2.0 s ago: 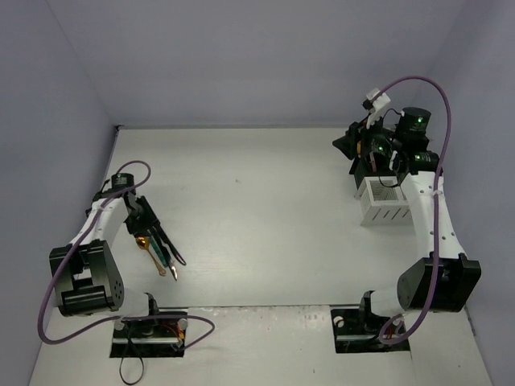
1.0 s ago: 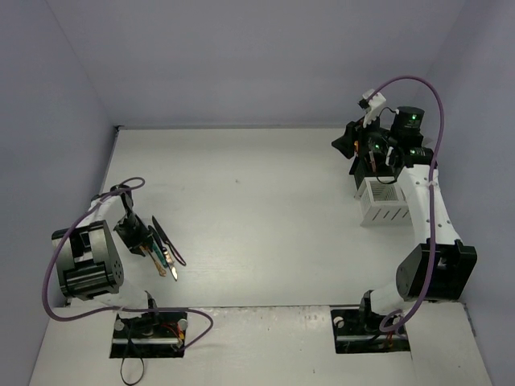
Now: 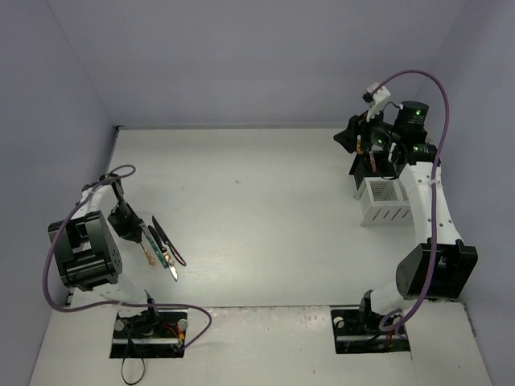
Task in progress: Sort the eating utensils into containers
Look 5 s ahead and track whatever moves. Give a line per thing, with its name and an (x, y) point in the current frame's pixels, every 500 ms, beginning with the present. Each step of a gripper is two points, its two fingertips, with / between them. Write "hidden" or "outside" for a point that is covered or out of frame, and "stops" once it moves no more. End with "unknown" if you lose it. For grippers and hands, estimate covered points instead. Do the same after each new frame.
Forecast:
gold spoon: (140, 243) (185, 166) (230, 164) (235, 162) (237, 168) (239, 170) (240, 173) (257, 165) (335, 129) (379, 127) (373, 144)
robot's left gripper: (137, 241)/(139, 240) (194, 163)/(195, 163) (233, 156)/(234, 156) (233, 161)/(234, 161) (236, 165)/(238, 164) (238, 168)/(240, 167) (239, 169)/(241, 169) (230, 167)/(249, 167) (188, 168)/(211, 167) (180, 178)/(205, 175) (174, 184)/(200, 181)
robot's right gripper: (335, 136)/(347, 128) (299, 132)/(317, 124) (245, 150)/(259, 144) (239, 144)/(251, 138) (235, 145)/(245, 140) (232, 147)/(241, 142) (232, 153)/(236, 150) (237, 157)/(239, 155) (336, 109)/(339, 107) (379, 110)/(382, 108) (371, 124)/(374, 122)

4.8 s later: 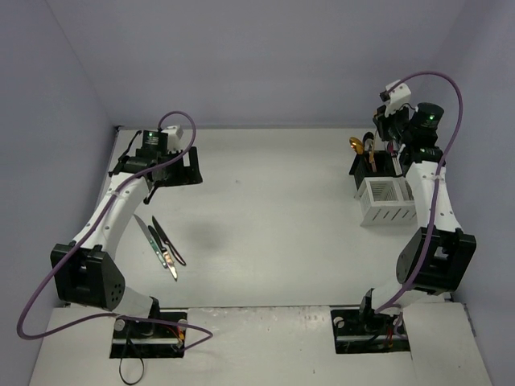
gold spoon: (374, 138) (371, 153) (367, 159) (367, 159) (367, 159) (367, 159) (367, 159) (367, 159) hidden hidden hidden
teal-handled knife: (150, 240) (150, 240) (150, 240) (150, 240) (150, 240) (149, 235) (148, 227) (146, 219) (191, 172) (232, 164) (219, 169)
robot's left gripper: (176, 182)/(202, 179) (173, 184)/(199, 182) (164, 195)/(190, 192) (142, 232)/(150, 227) (142, 249)/(149, 245) (145, 248)/(153, 243) (146, 247)/(153, 243) (147, 239)/(150, 237) (186, 165)/(188, 165) (234, 171)/(235, 172) (222, 175)/(224, 175)
robot's right gripper: (374, 119)/(377, 117) (370, 129)/(373, 127) (365, 129)/(379, 120) (334, 119)/(346, 109) (332, 128)/(345, 119) (331, 130)/(343, 121) (331, 130)/(343, 122) (326, 130)/(338, 123) (270, 133)/(283, 126) (236, 142)/(244, 135) (244, 139)/(252, 133)

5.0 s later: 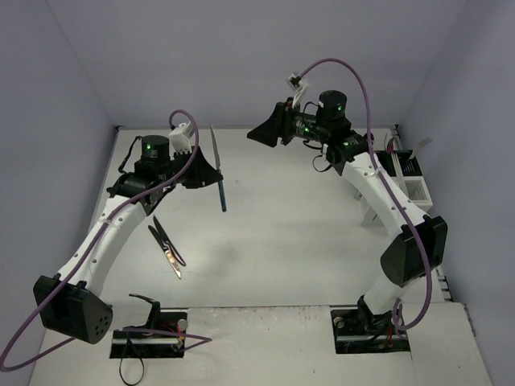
teal-handled knife: (218, 169) (211, 178) (213, 181) (218, 184) (225, 181) (298, 145) (392, 144) (382, 161) (375, 174) (372, 180) (372, 180)
robot's left gripper: (219, 176)/(221, 176) (210, 185)/(213, 185) (212, 188)/(215, 188) (216, 190)/(219, 190) (207, 190)/(232, 193) (181, 183)/(207, 182) (188, 189)/(213, 187) (188, 192)/(212, 190) (176, 199)/(202, 194) (145, 240)/(159, 232) (149, 243)/(160, 237)
robot's right gripper: (247, 135)/(255, 130) (221, 147)/(232, 142) (214, 158)/(226, 155) (210, 164)/(217, 162) (211, 167)/(213, 166) (307, 115)/(309, 115) (385, 130)/(387, 128) (372, 151)/(374, 150) (363, 162)/(371, 154) (363, 154)/(377, 142) (357, 151)/(371, 138)

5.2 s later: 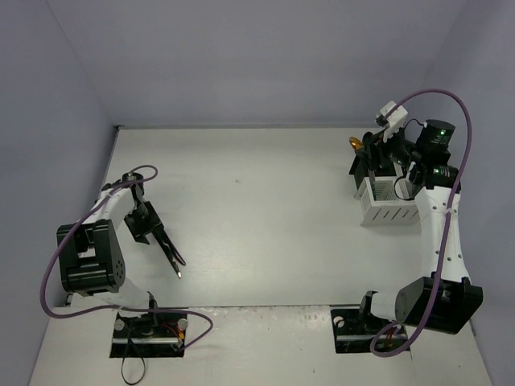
shiny metal knife: (166, 252) (166, 252) (165, 252) (166, 254) (169, 257) (169, 257) (168, 248) (187, 231) (206, 227) (215, 231) (223, 235)
robot's left gripper: (149, 243)/(159, 237) (149, 243)/(159, 238) (150, 243)/(160, 238) (150, 247)/(158, 243) (161, 249)/(169, 245) (158, 250)/(164, 247) (164, 240)/(167, 238) (175, 213)/(178, 211) (213, 217)/(215, 215) (218, 222)/(221, 220) (223, 226)/(225, 224)
robot's right gripper: (356, 151)/(371, 138) (357, 149)/(371, 136) (358, 147)/(373, 134) (358, 147)/(373, 134) (358, 147)/(373, 134) (358, 146)/(373, 134) (356, 145)/(370, 132) (322, 151)/(332, 134) (266, 213)/(259, 195) (249, 239)/(235, 228) (238, 246)/(222, 237)

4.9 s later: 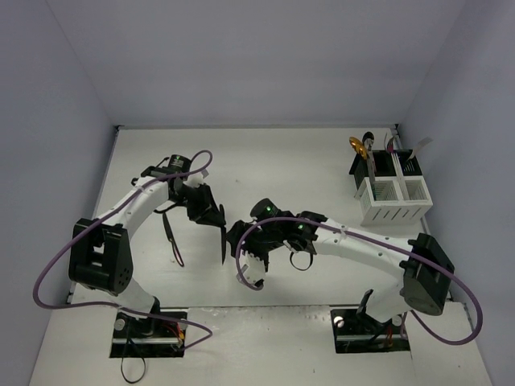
shiny metal knife: (223, 234) (224, 239) (225, 241) hidden (354, 139) (380, 149) (381, 168) (375, 182) stops
black knife: (172, 240) (172, 240) (172, 240) (172, 240) (172, 240) (172, 240) (172, 240) (172, 240) (172, 240) (173, 237) (179, 225)
robot's left gripper: (222, 225)/(224, 223) (224, 230)/(227, 228) (216, 234)/(236, 220) (172, 204)/(195, 192) (151, 199)/(179, 192) (153, 208)/(181, 203) (146, 215)/(174, 209) (154, 243)/(176, 236) (162, 255)/(180, 249) (173, 248)/(179, 246) (178, 237)/(182, 236)
robot's right gripper: (241, 247)/(225, 238) (227, 246)/(217, 241) (222, 246)/(221, 245) (241, 189)/(241, 186) (353, 132)/(356, 131) (379, 147)/(381, 146) (379, 163)/(381, 162) (369, 170)/(387, 161) (370, 168)/(388, 158) (371, 166)/(389, 156) (369, 155)/(391, 143)

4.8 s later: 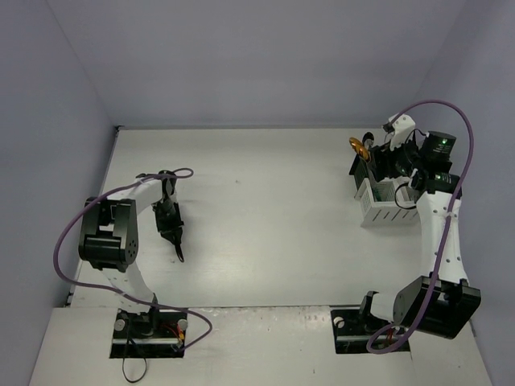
black knife: (174, 234) (188, 206) (201, 189) (214, 185) (226, 182) (235, 176) (320, 136) (375, 151) (385, 167) (395, 158) (397, 161)
robot's left gripper: (175, 242)/(179, 241) (190, 211)/(194, 210) (208, 194)/(211, 194) (225, 192)/(229, 193) (230, 193)/(233, 193) (216, 189)/(241, 191) (181, 185)/(209, 182) (179, 190)/(207, 188) (178, 187)/(206, 185) stops
robot's right gripper: (369, 164)/(390, 152) (345, 142)/(367, 129) (269, 148)/(284, 142) (233, 157)/(247, 153) (220, 164)/(231, 160) (224, 165)/(226, 164) (324, 114)/(326, 113) (370, 143)/(372, 141) (375, 157)/(376, 155) (387, 149)/(389, 147) (395, 150)/(397, 149)

